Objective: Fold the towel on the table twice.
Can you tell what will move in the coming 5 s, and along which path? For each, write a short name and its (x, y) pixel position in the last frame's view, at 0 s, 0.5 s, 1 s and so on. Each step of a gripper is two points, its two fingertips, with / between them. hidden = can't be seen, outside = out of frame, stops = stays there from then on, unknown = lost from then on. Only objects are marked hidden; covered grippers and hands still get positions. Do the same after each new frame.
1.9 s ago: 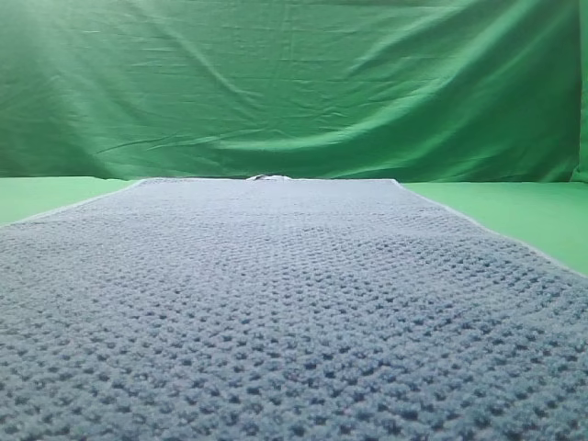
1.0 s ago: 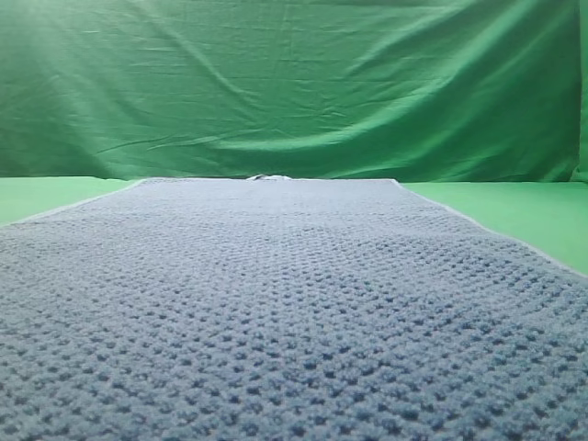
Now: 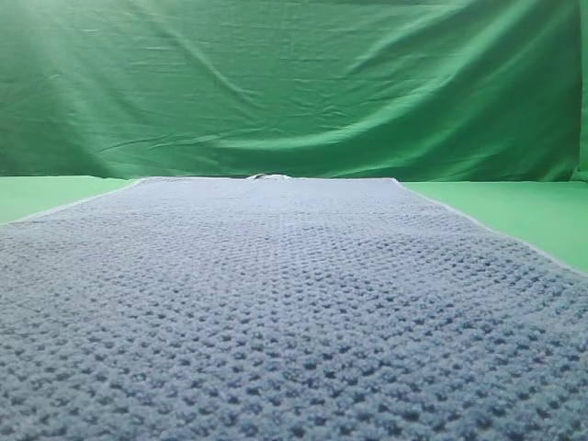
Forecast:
blue textured towel: (290, 312) (290, 312) (290, 312) (290, 312) (290, 312) (290, 312) (290, 312) (290, 312) (290, 312) (290, 312) (287, 296)
left gripper: outside outside outside outside outside outside (20, 169)/(96, 161) (2, 192)/(89, 195) (2, 212)/(86, 216) (34, 216)/(83, 219) (60, 181)/(87, 183)
right gripper: outside outside outside outside outside outside (405, 162)/(481, 162) (395, 204)/(475, 200) (393, 218)/(469, 215) (410, 217)/(452, 213) (410, 186)/(433, 183)

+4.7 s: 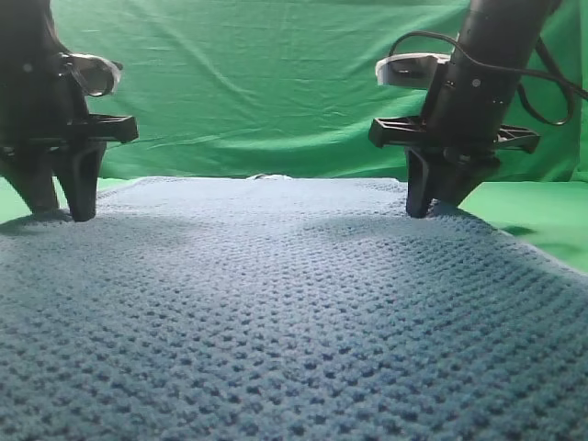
blue textured towel: (290, 312) (285, 287) (280, 262) (253, 107) (254, 96) (241, 95) (243, 98) (263, 106) (281, 117) (287, 150) (290, 179)
left gripper: (48, 216)/(82, 219) (67, 161)/(90, 163) (86, 106)/(98, 107) outside outside outside outside outside outside outside (4, 74)/(7, 74)
right gripper: (417, 216)/(445, 212) (406, 169)/(427, 166) (395, 122)/(409, 119) outside outside outside outside outside outside outside (528, 58)/(546, 55)

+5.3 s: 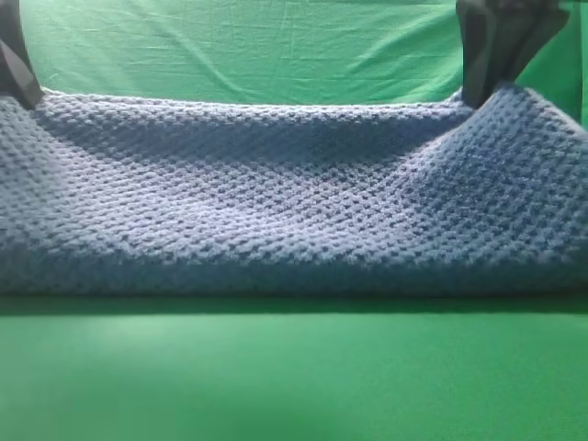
blue textured towel: (290, 195) (290, 224) (290, 234) stops
left gripper: (18, 107)/(33, 106) (33, 175)/(48, 175) (9, 167)/(104, 156) outside outside outside outside outside outside outside outside
right gripper: (473, 106)/(491, 101) (439, 162)/(454, 158) (393, 144)/(481, 139) outside outside outside outside outside outside outside outside

